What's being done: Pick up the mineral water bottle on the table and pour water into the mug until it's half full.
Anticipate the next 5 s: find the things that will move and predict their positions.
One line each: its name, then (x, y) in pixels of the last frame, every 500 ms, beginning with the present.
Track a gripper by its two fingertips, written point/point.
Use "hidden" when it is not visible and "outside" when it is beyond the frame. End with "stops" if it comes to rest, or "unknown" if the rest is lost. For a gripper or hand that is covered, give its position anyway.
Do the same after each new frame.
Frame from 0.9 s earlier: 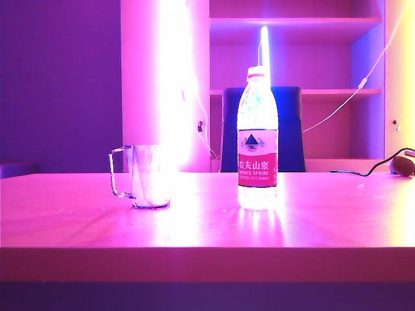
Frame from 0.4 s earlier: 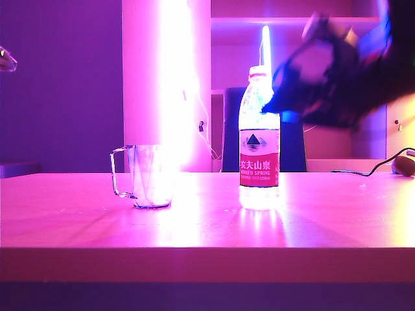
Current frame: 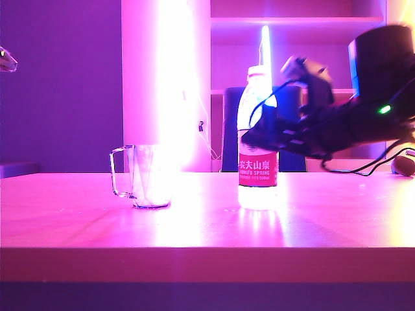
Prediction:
clear water bottle with red label: (258, 138) (255, 138) (252, 112) (226, 118) (232, 127) (232, 118) (230, 107) (231, 105) (233, 105) (234, 128) (244, 130)
right gripper: (243, 138)/(276, 132) (236, 143)/(261, 137) (240, 120)/(261, 110) (222, 130)/(234, 109) (233, 141)/(236, 116) (236, 133)/(236, 107) (238, 122)/(235, 96) (238, 120)/(235, 93) (238, 120)/(236, 93) (227, 137)/(242, 117) (228, 136)/(257, 130)
left gripper: (17, 62)/(14, 70) (18, 63)/(15, 71) (17, 63)/(15, 71) (14, 63)/(12, 71) (6, 61)/(4, 68) stops

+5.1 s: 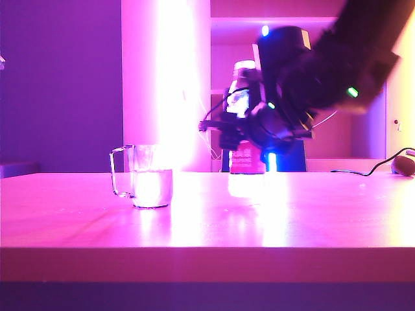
clear water bottle with red label: (246, 129) (252, 133) (256, 137) stops
right gripper: (229, 135)/(259, 131) (237, 137)/(270, 133) (243, 138)/(280, 134) (238, 120)/(288, 119) (228, 45)/(280, 40) outside outside outside outside outside outside

